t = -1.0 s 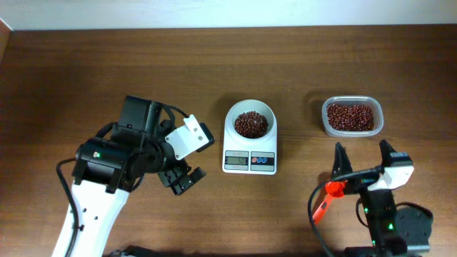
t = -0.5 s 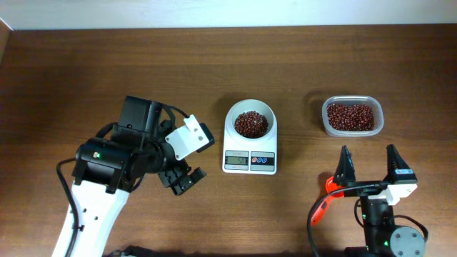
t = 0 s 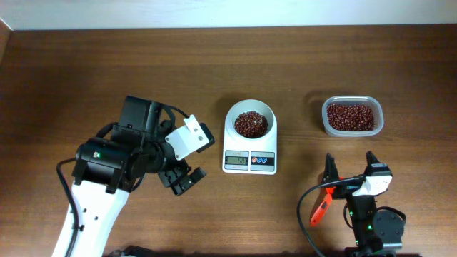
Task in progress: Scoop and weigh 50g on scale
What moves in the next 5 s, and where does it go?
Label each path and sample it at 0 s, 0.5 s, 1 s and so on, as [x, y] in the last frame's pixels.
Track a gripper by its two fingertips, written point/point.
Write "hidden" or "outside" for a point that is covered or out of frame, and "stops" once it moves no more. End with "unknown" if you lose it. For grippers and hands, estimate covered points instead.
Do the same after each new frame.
robot's left gripper: [185, 140]/[205, 174] [185, 140]/[205, 174] [185, 140]/[205, 174] [185, 140]/[205, 174] [185, 140]/[205, 174] [185, 140]/[205, 174] [176, 172]/[196, 205] [151, 216]/outside [130, 256]/outside [125, 170]/[171, 184] [141, 153]/[178, 162]

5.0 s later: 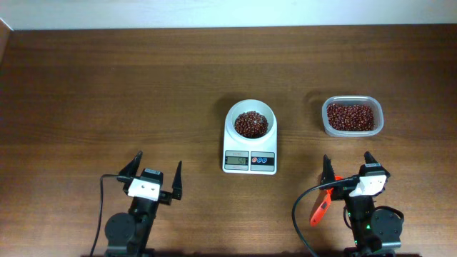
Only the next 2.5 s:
robot's left gripper: [141, 153]/[178, 162] [132, 155]/[170, 159] stops

